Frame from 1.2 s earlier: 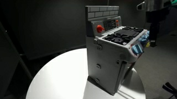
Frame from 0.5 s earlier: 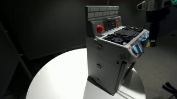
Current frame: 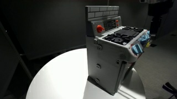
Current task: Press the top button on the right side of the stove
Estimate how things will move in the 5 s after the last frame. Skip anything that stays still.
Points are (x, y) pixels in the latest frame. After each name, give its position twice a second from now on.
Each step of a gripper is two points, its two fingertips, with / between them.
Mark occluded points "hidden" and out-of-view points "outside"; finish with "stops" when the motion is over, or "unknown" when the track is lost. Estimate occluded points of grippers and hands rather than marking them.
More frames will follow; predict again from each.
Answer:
black robot gripper: (153, 40)/(154, 34) (146, 30)/(151, 24) (137, 24)/(145, 19) (129, 23)/(138, 18) (122, 22)/(131, 18) (119, 22)/(127, 18) (119, 22)/(128, 18) (119, 22)/(128, 18) (123, 21)/(132, 18) (135, 22)/(144, 19) (144, 26)/(152, 23)

